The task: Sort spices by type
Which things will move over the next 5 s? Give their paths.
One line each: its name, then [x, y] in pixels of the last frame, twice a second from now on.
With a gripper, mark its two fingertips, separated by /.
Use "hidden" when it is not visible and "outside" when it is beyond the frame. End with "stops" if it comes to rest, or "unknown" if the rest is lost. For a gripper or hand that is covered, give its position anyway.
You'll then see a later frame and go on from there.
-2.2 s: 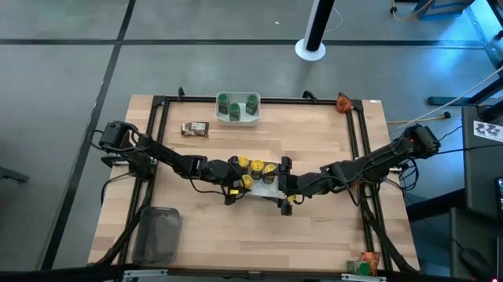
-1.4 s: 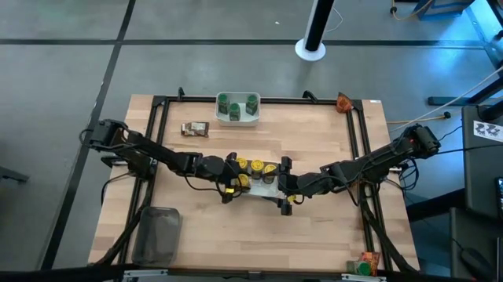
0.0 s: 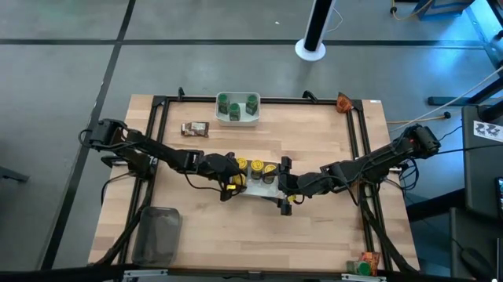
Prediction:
robot's left gripper: [247, 176]/[246, 187] [247, 176]/[246, 187] [249, 176]/[248, 187] [248, 173]/[247, 184] [233, 152]/[234, 164] [211, 134]/[216, 144] [205, 132]/[210, 141] [202, 129]/[205, 139] [203, 128]/[206, 137] [203, 126]/[206, 134] [203, 129]/[203, 130]

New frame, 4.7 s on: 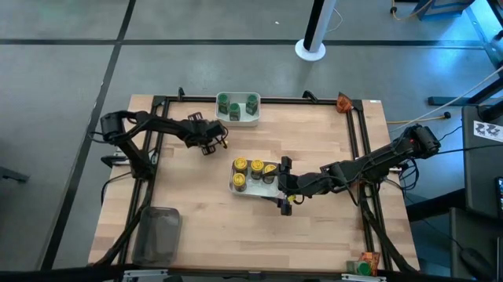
robot's left gripper: [204, 127]/[205, 132] [203, 132]/[203, 132] [205, 147]/[205, 147] [209, 169]/[209, 169] [213, 182]/[213, 182] [212, 178]/[212, 178] [212, 186]/[212, 186] [206, 191]/[206, 191] [198, 199]/[198, 199] [184, 218]/[184, 218] [165, 224]/[165, 224]

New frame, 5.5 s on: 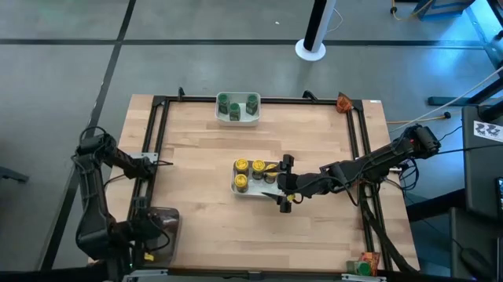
robot's left gripper: [159, 222]/[159, 222] [162, 217]/[162, 217] [158, 217]/[158, 217] [158, 215]/[158, 218] [156, 212]/[159, 222] [181, 200]/[184, 210] [217, 199]/[217, 210] [229, 203]/[227, 213] [242, 207]/[239, 216] stops
robot's right gripper: [262, 192]/[264, 172] [262, 192]/[264, 172] [262, 192]/[264, 172] [262, 192]/[264, 172] [262, 192]/[264, 172] [261, 194]/[263, 174] [262, 196]/[263, 175] [288, 181]/[293, 161] [320, 182]/[329, 165] [330, 188]/[339, 171] [342, 187]/[346, 169]

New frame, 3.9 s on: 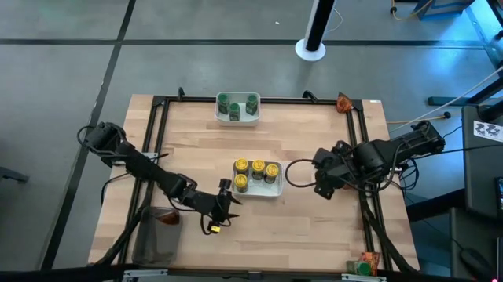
reddish-brown snack packet: hidden hidden hidden hidden hidden hidden hidden hidden [288, 212] [269, 213] [259, 212]
robot's left gripper: [242, 205]/[239, 214] [243, 207]/[240, 217] [243, 207]/[240, 217] [243, 207]/[240, 217] [243, 207]/[240, 216] [243, 207]/[240, 216] [243, 206]/[241, 216] [244, 206]/[242, 216] [248, 202]/[246, 212] [252, 199]/[252, 209] [262, 200]/[262, 210]
robot's right gripper: [316, 180]/[326, 163] [329, 189]/[338, 173] [339, 186]/[344, 168] [354, 188]/[359, 171] [358, 182]/[359, 176] [349, 187]/[349, 187] [322, 192]/[322, 192] [299, 203]/[299, 203] [296, 217]/[296, 217] [276, 217]/[276, 217] [271, 215]/[271, 215]

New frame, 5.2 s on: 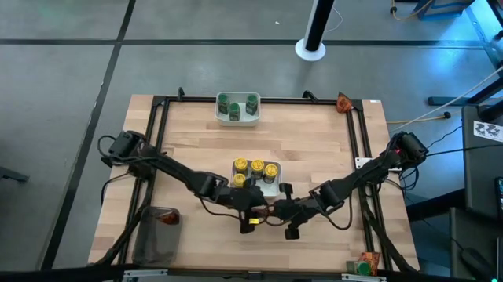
reddish-brown snack packet: [259, 212] [258, 211] [257, 213] [254, 217] [240, 215] [237, 208] stops
robot's left gripper: [267, 205]/[267, 215] [267, 209]/[267, 218] [267, 215]/[267, 216] [257, 217]/[257, 217] [242, 217]/[242, 217] [240, 209]/[240, 210] [242, 204]/[242, 205] [242, 204]/[242, 204] [242, 203]/[242, 207] [226, 203]/[224, 213] [221, 199]/[219, 210]
robot's right gripper: [270, 215]/[270, 215] [269, 214]/[269, 214] [267, 216]/[267, 214] [273, 218]/[273, 215] [265, 220]/[263, 202] [244, 212]/[244, 193] [236, 213]/[235, 199] [233, 208]/[233, 203] [233, 207]/[233, 205] stops

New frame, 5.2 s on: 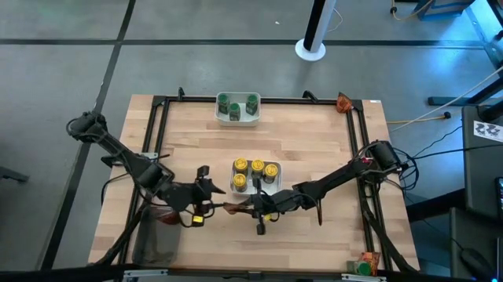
reddish-brown snack packet: [237, 208] [237, 208] [237, 208] [234, 207] [211, 220] [177, 231] [171, 229] [165, 226] [163, 226] hidden hidden
robot's left gripper: [225, 194]/[224, 204] [234, 198]/[232, 208] [239, 202]/[238, 212] [236, 206]/[236, 206] [217, 219]/[217, 219] [181, 231]/[181, 231] [169, 227]/[169, 227] [170, 228]/[171, 229] [166, 225]/[167, 234] [189, 214]/[188, 224] [211, 197]/[212, 208]
robot's right gripper: [234, 210]/[234, 208] [234, 209]/[234, 207] [234, 209]/[234, 207] [234, 211]/[234, 205] [245, 224]/[242, 208] stops

